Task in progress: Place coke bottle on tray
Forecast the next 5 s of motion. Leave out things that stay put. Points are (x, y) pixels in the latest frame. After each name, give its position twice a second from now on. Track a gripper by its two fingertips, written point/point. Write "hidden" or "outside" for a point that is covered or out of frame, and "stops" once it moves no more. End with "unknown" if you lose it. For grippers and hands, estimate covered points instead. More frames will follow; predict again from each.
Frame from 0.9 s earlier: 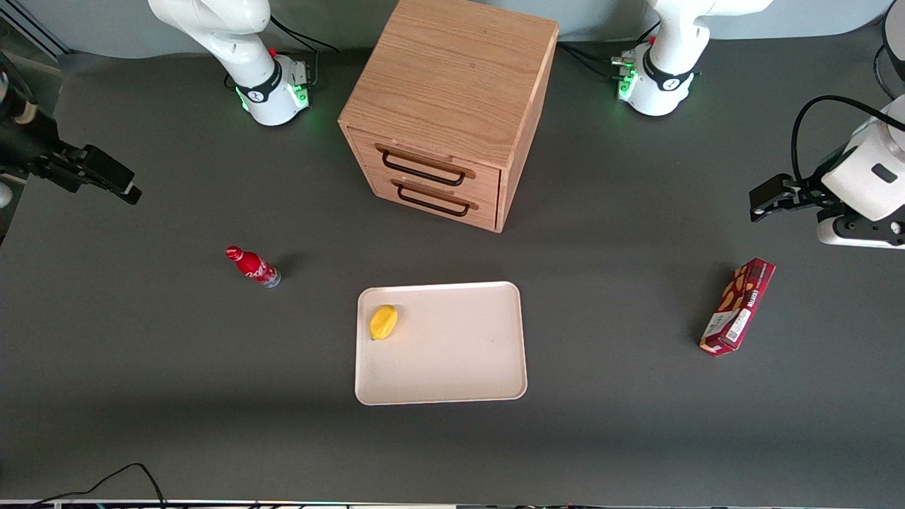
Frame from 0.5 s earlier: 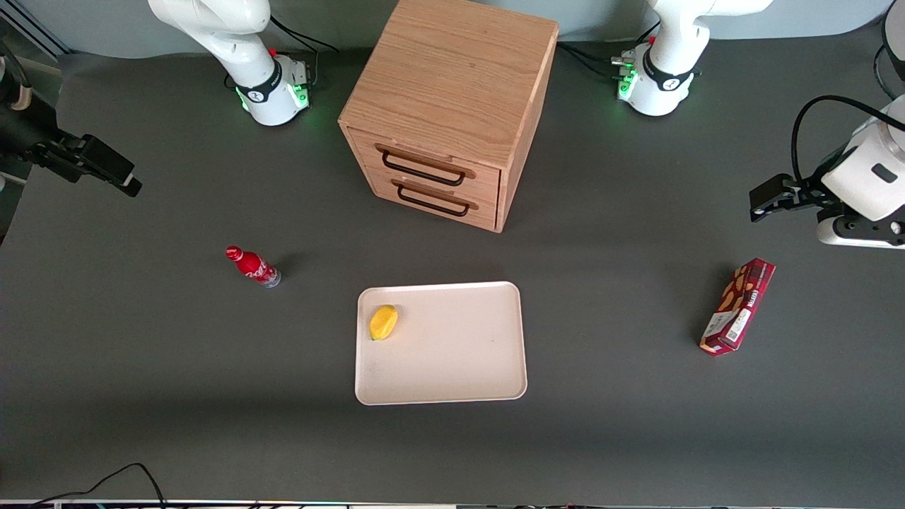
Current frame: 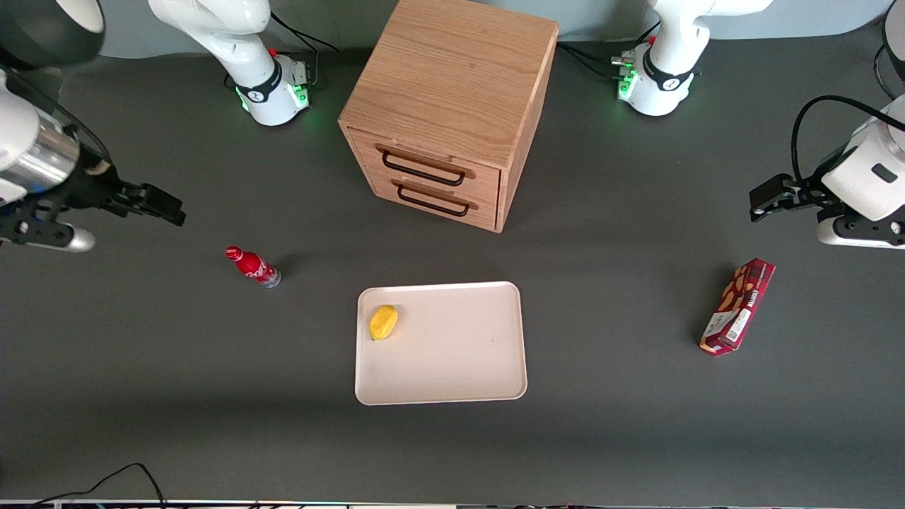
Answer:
red coke bottle: (254, 267) (254, 267) (254, 267) (255, 270) (246, 276) (266, 301) (342, 346) (354, 358) (366, 370) (376, 380) (376, 380)
gripper: (130, 213)/(181, 221) (190, 257)/(231, 264) (218, 254)/(255, 261) (232, 256)/(249, 259) (220, 264)/(233, 266) (235, 268)/(251, 269) (320, 338)/(335, 340) (350, 358)/(364, 361) (349, 364)/(366, 367) (294, 355)/(339, 363) (149, 239)/(203, 250)

